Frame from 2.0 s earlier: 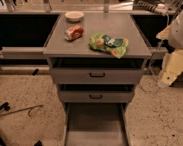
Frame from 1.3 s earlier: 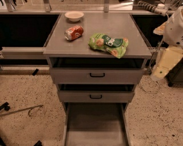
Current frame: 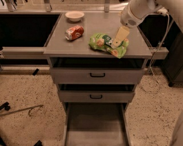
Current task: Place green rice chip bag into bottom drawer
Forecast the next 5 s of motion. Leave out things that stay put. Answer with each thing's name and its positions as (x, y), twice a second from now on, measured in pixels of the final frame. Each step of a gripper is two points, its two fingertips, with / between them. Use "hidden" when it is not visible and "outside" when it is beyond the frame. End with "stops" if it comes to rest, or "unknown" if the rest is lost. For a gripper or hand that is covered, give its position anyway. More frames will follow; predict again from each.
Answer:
green rice chip bag: (109, 45) (109, 45) (108, 44) (107, 43) (107, 42) (110, 43) (105, 48) (98, 59) (97, 61) (89, 69) (88, 86)
robot gripper: (113, 47)/(119, 14) (112, 51)/(117, 22) (112, 53)/(116, 28) (112, 53)/(114, 33) (111, 50)/(113, 37) (112, 46)/(114, 37) (109, 49)/(109, 40) (103, 59)/(102, 50) (102, 61)/(102, 51) (95, 71)/(95, 59) (94, 89)/(95, 77)

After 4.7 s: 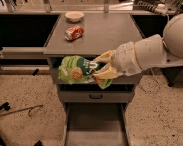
green rice chip bag: (86, 71) (89, 93) (91, 114) (91, 116) (90, 118) (91, 119) (92, 121) (92, 127) (91, 132) stops
robot gripper: (93, 75)/(93, 61) (94, 97)/(96, 84) (96, 118)/(99, 107) (95, 120)/(98, 110) (95, 122)/(97, 113) (95, 123)/(97, 115) (95, 124)/(97, 117) (95, 130)/(97, 124) (94, 134)/(96, 128) (94, 134)/(96, 128) (95, 133)/(97, 128)

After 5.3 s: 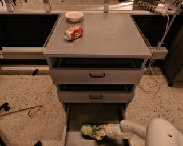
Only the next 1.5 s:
robot gripper: (96, 132)/(98, 127) (96, 132)/(98, 127) (96, 132)/(98, 127) (94, 139)/(102, 124)

